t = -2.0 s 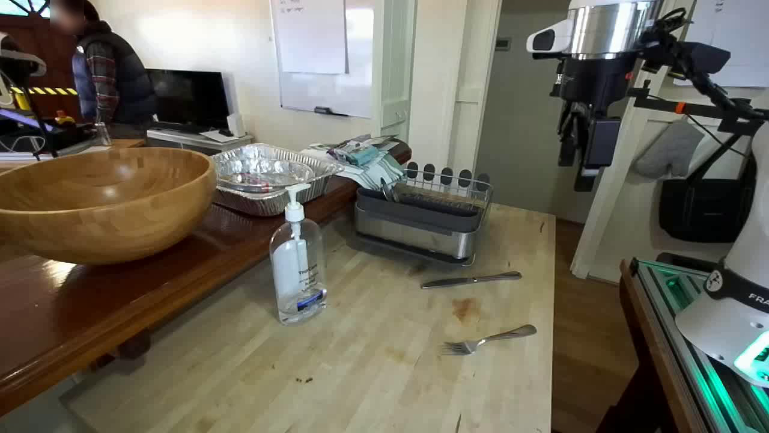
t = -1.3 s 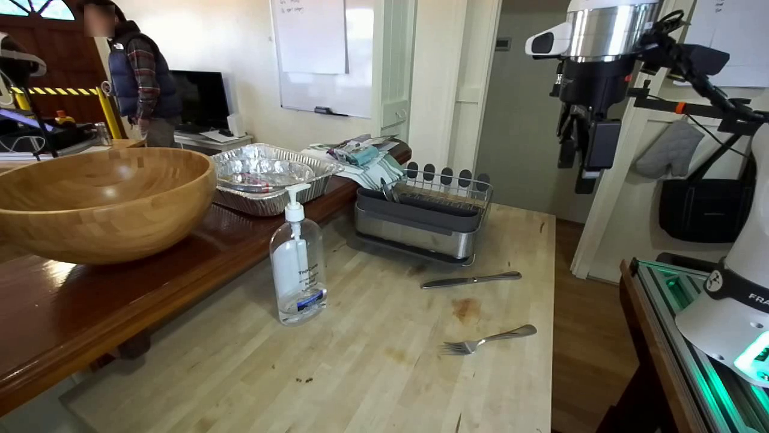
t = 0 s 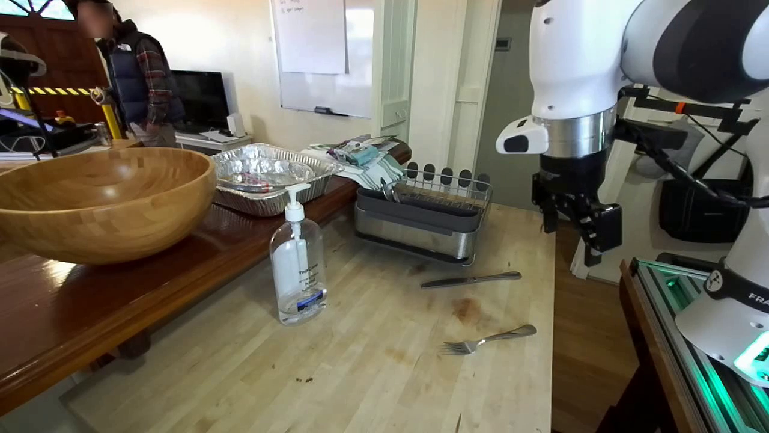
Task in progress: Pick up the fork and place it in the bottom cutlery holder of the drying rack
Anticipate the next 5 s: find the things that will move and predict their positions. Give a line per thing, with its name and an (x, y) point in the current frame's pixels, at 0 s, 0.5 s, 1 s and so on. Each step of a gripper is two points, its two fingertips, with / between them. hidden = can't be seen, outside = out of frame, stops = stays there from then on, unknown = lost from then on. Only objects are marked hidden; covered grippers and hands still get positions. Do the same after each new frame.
silver fork: (489, 339) (489, 339) (489, 339) (489, 339) (489, 339) (489, 339) (489, 339) (488, 338) (485, 334) (484, 322) (488, 295)
gripper: (551, 231)/(589, 261) (532, 258)/(572, 288) (517, 275)/(556, 305) (516, 274)/(554, 305) (502, 280)/(536, 313) (489, 299)/(517, 334) (482, 312)/(505, 346) (477, 323)/(490, 346) (477, 330)/(479, 333) (475, 327)/(477, 330) (473, 296)/(475, 300)

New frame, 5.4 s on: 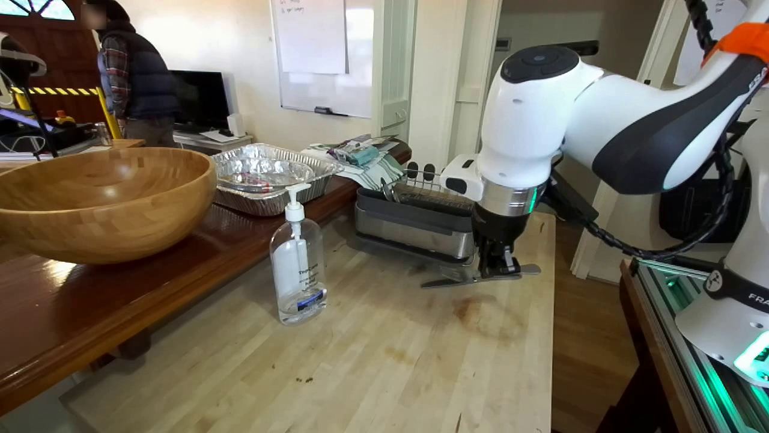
silver fork: (490, 273) (485, 234) (479, 200) (470, 193) (461, 185) (456, 182) (455, 180) (451, 174) (446, 180) (440, 189) (443, 194)
gripper: (482, 271)/(484, 275) (489, 234)/(491, 238) (481, 197)/(482, 201) (463, 183)/(464, 187) (454, 181)/(455, 184) (452, 181)/(452, 184) (453, 178)/(453, 182) (450, 171)/(450, 174) (442, 174)/(442, 177) (436, 188)/(436, 191) (440, 193)/(440, 197)

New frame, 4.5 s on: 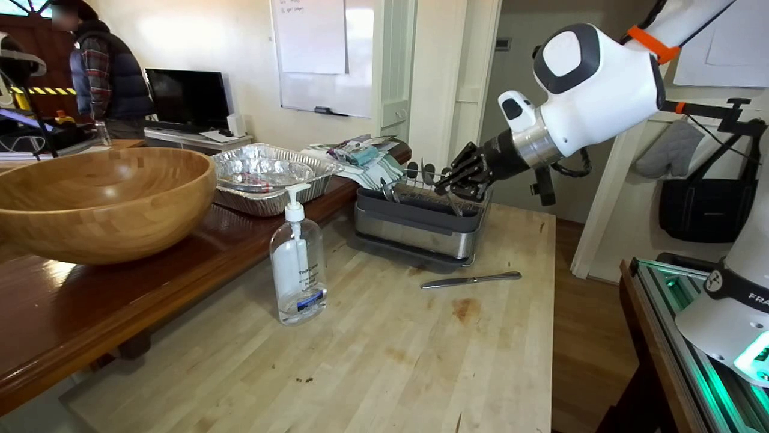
silver fork: (440, 190) (443, 194) (448, 200) (452, 205) (454, 209) (450, 211) (439, 212) (431, 213) stops
gripper: (436, 189)/(436, 192) (440, 193)/(440, 197) (444, 197)/(443, 200) (449, 202)/(448, 205) (450, 207)/(450, 210) (452, 211)/(451, 214) (458, 215)/(454, 229) (467, 213)/(460, 241) (469, 217)/(466, 246) (482, 225)/(486, 251) (508, 245)/(516, 269)

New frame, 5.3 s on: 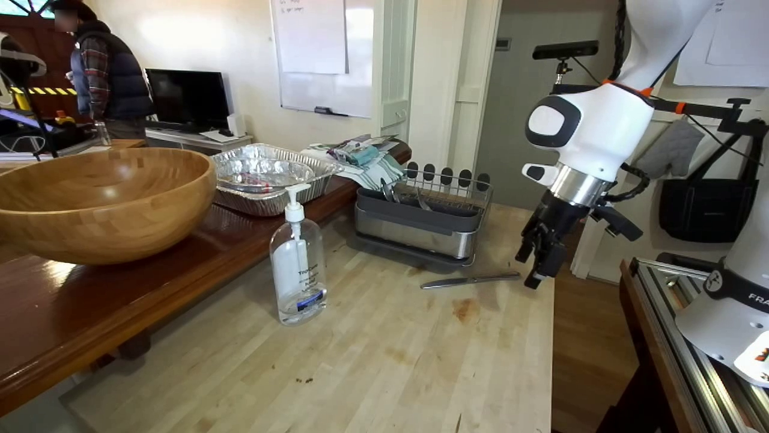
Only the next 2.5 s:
gripper: (519, 262)/(529, 286) (527, 277)/(539, 304) (518, 266)/(527, 291) (521, 224)/(532, 245) (539, 221)/(549, 244) (549, 227)/(559, 251)

